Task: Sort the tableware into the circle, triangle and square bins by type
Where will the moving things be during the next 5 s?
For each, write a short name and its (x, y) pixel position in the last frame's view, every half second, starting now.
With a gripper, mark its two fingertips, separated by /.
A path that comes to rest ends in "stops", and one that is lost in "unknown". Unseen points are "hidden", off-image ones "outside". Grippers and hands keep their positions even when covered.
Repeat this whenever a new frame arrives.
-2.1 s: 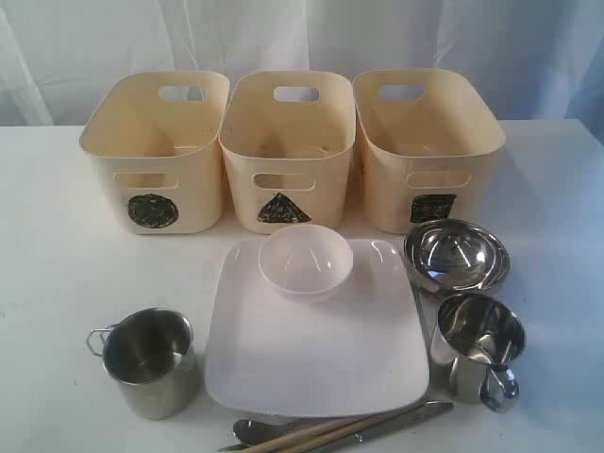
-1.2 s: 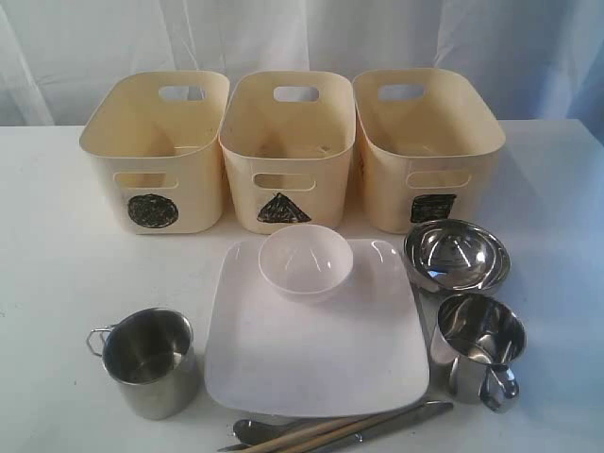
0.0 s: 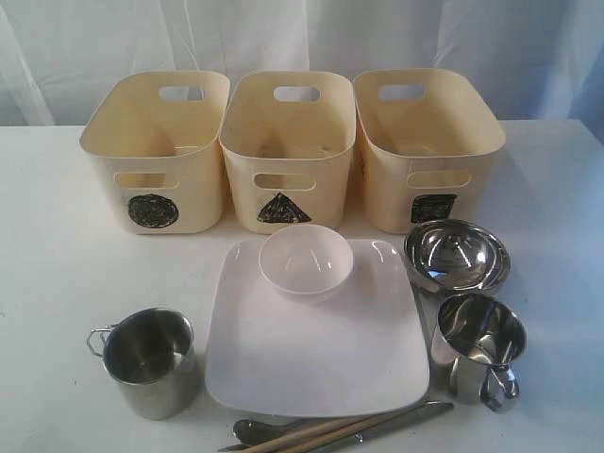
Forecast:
right gripper: outside outside (524, 301)/(529, 320) (489, 340)/(494, 357) (478, 366)/(484, 384) (482, 371)/(488, 389) (476, 361)/(484, 378) (476, 348)/(484, 365) (488, 328)/(494, 347) (486, 316)/(494, 345) (486, 368)/(495, 387)

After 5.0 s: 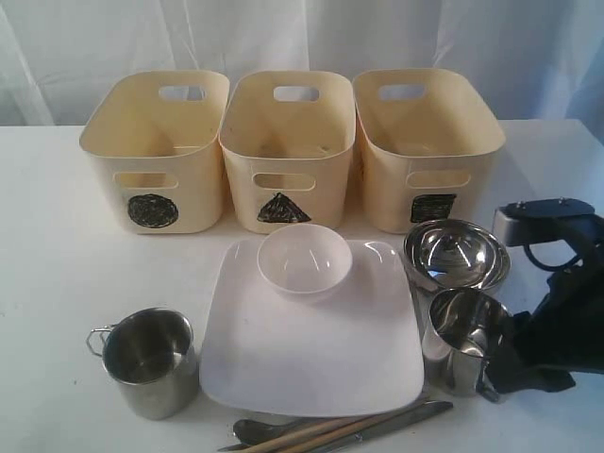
steel mug with handle: (468, 344) (468, 344) (468, 344) (468, 344) (468, 344) (461, 313) (443, 237) (425, 161) (356, 114) (253, 87) (169, 76)
right gripper: (486, 368)/(495, 387) (478, 383)/(488, 402) (478, 375)/(483, 394) (478, 378)/(488, 398) (478, 373)/(482, 393) (473, 345)/(476, 362) (457, 269)/(461, 287) (441, 194)/(445, 211) (372, 147)/(378, 166) (269, 120)/(277, 140) (186, 98)/(196, 119)

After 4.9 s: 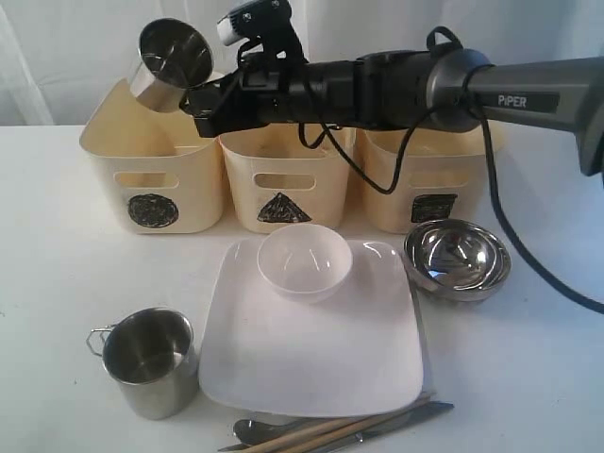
steel mug with handle: (171, 66) (161, 115) (173, 136) (180, 137) (174, 137) stops
shiny steel bowl: (457, 260) (457, 260) (457, 260) (457, 260) (457, 260) (457, 260) (455, 260) (448, 263) (444, 266) (452, 235) (354, 130)
right gripper: (186, 98)/(196, 119) (184, 98)/(193, 121) (184, 66)/(191, 89) (255, 81)/(260, 103) (371, 143)/(376, 160) (428, 193)/(456, 225) (456, 221)/(495, 259) (442, 229)/(487, 269) (441, 227)/(488, 266) (451, 198)/(494, 235) (385, 102)/(395, 142)

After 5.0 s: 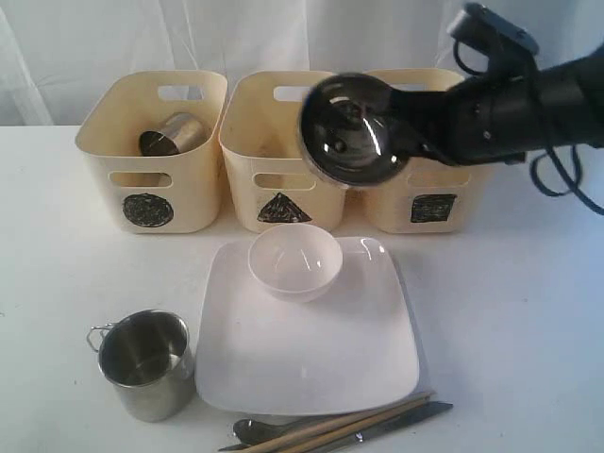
shiny steel bowl: (354, 130) (279, 104) (204, 78) (180, 99) (183, 97) (238, 57) (212, 69) (196, 80) (194, 93) (191, 99) (157, 172)
right gripper: (385, 102)/(395, 142) (305, 85)/(320, 110) (225, 69)/(244, 79) (204, 87)/(220, 97) (208, 76)/(224, 92) (256, 39)/(279, 57) (231, 44)/(254, 82) (215, 50)/(240, 101) (212, 60)/(238, 112) (211, 63)/(237, 112) (224, 62)/(247, 102)

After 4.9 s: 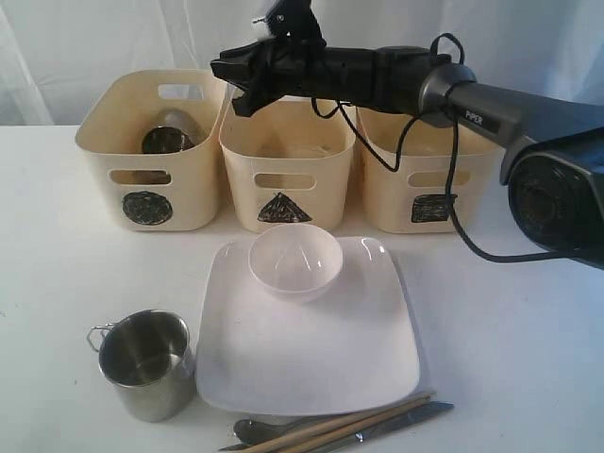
right gripper: (212, 66)/(236, 110) (271, 46)/(291, 66) (293, 59)/(297, 71) (322, 171)/(327, 184) (328, 219)/(335, 232) (358, 262)/(365, 277) (377, 259)/(383, 275) (376, 232)/(380, 248) (336, 230)/(340, 244) (347, 226)/(353, 243) (368, 228)/(375, 248)

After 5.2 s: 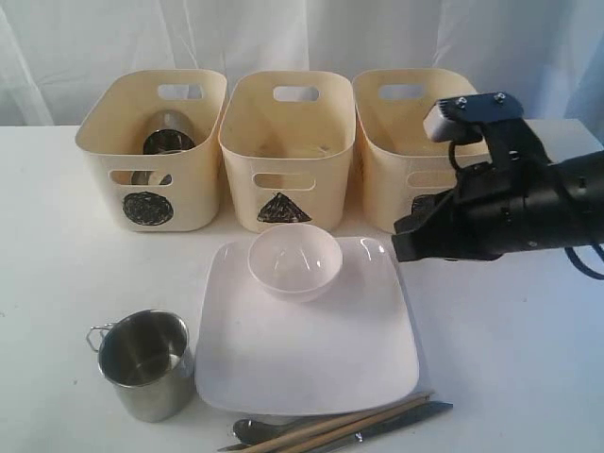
small white bowl: (295, 262) (295, 262) (295, 262) (295, 262) (295, 262) (295, 262) (295, 262) (291, 260) (275, 179) (202, 114) (150, 81)
right gripper: (394, 237)/(399, 258) (396, 252)/(404, 276) (398, 267)/(408, 295) (400, 282)/(412, 314) (399, 284)/(412, 316) (398, 286)/(412, 318) stops
left gripper: outside outside outside (56, 91)/(52, 110) (127, 127)/(124, 155) (199, 164)/(197, 199) (271, 201)/(269, 243) (277, 218)/(263, 262) (255, 146)/(245, 180) (186, 91)/(172, 120) (139, 64)/(121, 92)

